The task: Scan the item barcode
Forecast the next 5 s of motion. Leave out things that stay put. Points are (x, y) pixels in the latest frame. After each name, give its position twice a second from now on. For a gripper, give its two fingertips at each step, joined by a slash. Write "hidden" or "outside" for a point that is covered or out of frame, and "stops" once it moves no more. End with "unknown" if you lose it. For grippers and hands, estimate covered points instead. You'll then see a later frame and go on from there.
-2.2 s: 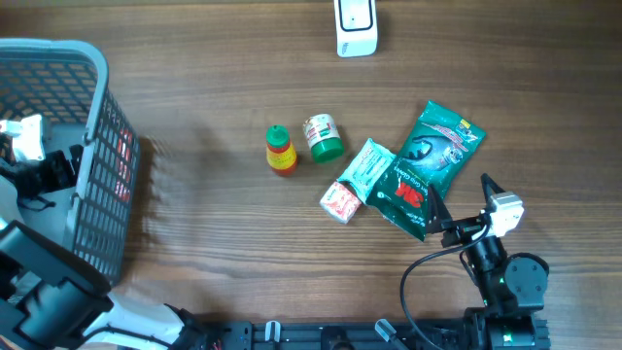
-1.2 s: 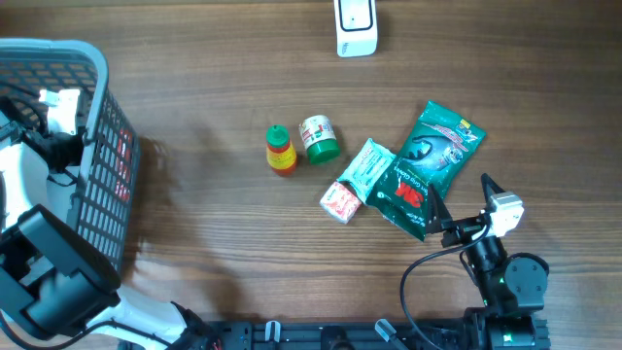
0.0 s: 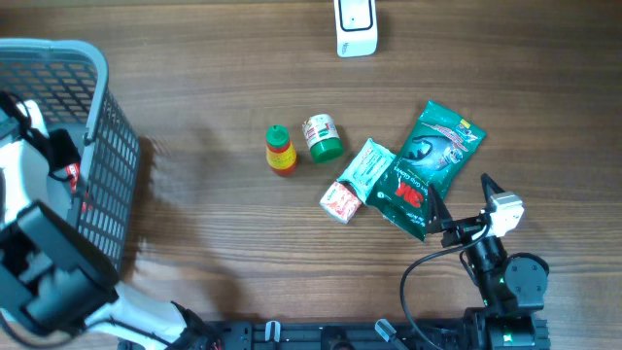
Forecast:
red stick sachet: (78, 183) (78, 182) (75, 182) (126, 172) (267, 139) (375, 125) (414, 143) (418, 158) stops
robot's left gripper: (41, 165)/(70, 155) (54, 174)/(90, 155) (79, 190)/(85, 186) (11, 140)/(11, 140) (219, 86)/(219, 86) (387, 134)/(387, 134) (402, 148)/(416, 154) (337, 110)/(385, 128) (202, 204)/(261, 221) (172, 247)/(233, 250) (170, 247)/(232, 250)

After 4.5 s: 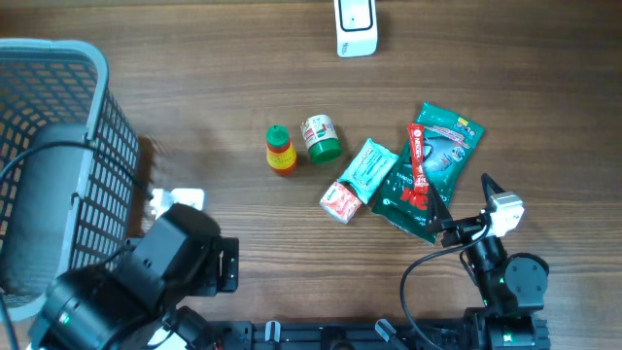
red stick sachet: (418, 158) (418, 158) (418, 158) (418, 158) (418, 158) (418, 158) (418, 158) (418, 158) (423, 165) (432, 179) (437, 182)
green 3M gloves packet: (429, 172) (429, 172) (429, 172) (429, 172) (429, 172) (429, 172) (429, 172) (429, 172) (433, 179) (441, 189) (443, 192)
robot's right gripper: (432, 185)/(481, 176) (432, 184)/(477, 177) (423, 192)/(448, 194) (438, 142)/(485, 156) (412, 146)/(417, 148) (421, 157)/(422, 159) (423, 153)/(424, 154) (414, 149)/(415, 149) (417, 155)/(425, 167) (410, 148)/(438, 178) (426, 157)/(450, 164)

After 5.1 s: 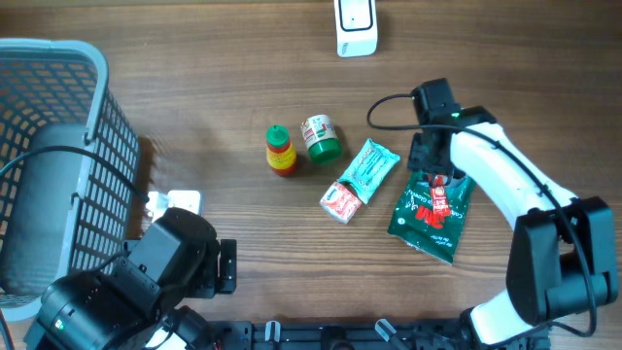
red stick sachet: (437, 182) (437, 182) (438, 184) (408, 178) (378, 172) (361, 164) (364, 155) (395, 105) (394, 52) (363, 15) hidden
green 3M gloves packet: (443, 192) (443, 192) (443, 192) (435, 190) (426, 188) stops
robot's right gripper: (423, 161)/(447, 166) (430, 162)/(450, 164) (427, 172)/(450, 172) (438, 177)/(440, 177) (374, 164)/(375, 165) (350, 146)/(350, 147) (350, 148)/(351, 148) (407, 88)/(408, 88) (410, 31)/(411, 31) outside outside

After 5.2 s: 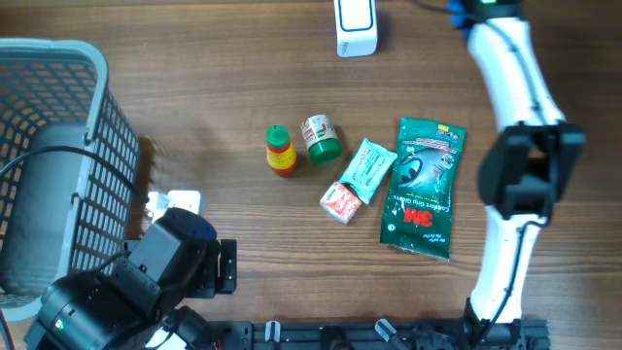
green 3M gloves packet: (423, 188) (423, 188) (423, 188) (423, 188) (423, 188) (428, 190) (449, 201) (457, 202) (465, 204) (470, 205) (470, 205)
light teal wipes pack: (367, 170) (367, 170) (367, 170) (367, 170) (366, 170) (370, 169) (398, 178) (400, 181) stops
robot's right gripper: outside outside outside (424, 92)/(467, 114) (357, 159)/(385, 172) (355, 157)/(375, 169) (380, 136)/(416, 146) (354, 171)/(375, 173) (387, 201)/(413, 200) (375, 179)/(403, 170) (384, 193)/(403, 183)

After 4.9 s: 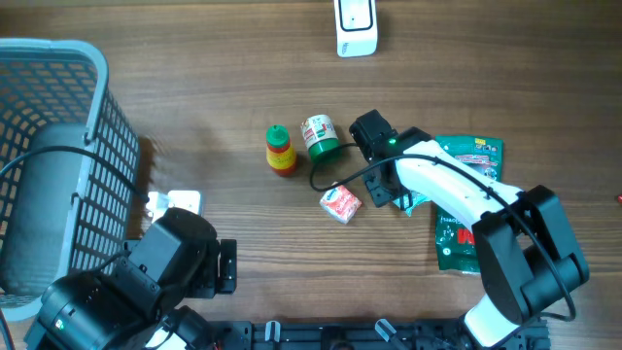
light teal wipes pack: (402, 185) (396, 183) (371, 178) (359, 168) (364, 168) (375, 153) (387, 120) (412, 66) (373, 16) (377, 7) (536, 43)
robot's right gripper: (384, 192)/(404, 183) (389, 192)/(404, 184) (355, 194)/(356, 194) (359, 158)/(358, 159) (363, 162)/(363, 163) (373, 159)/(373, 160) (378, 114)/(379, 114) (420, 68)/(421, 68) outside outside outside

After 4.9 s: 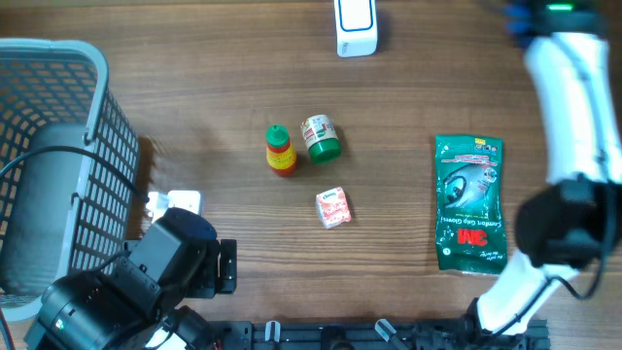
light teal wipes pack: (515, 15) (618, 156) (613, 154) stops
small pink tissue pack: (332, 207) (332, 207) (332, 207) (332, 207) (332, 206) (330, 205) (329, 207) (332, 224) (325, 199) (337, 132) (349, 80)
robot's right gripper: outside outside outside (375, 110)/(422, 127) (319, 201)/(350, 225) (327, 211)/(342, 232) (335, 201)/(336, 202) (339, 185)/(340, 183) (336, 205)/(336, 203) (375, 121)/(376, 122) (347, 82)/(347, 84)

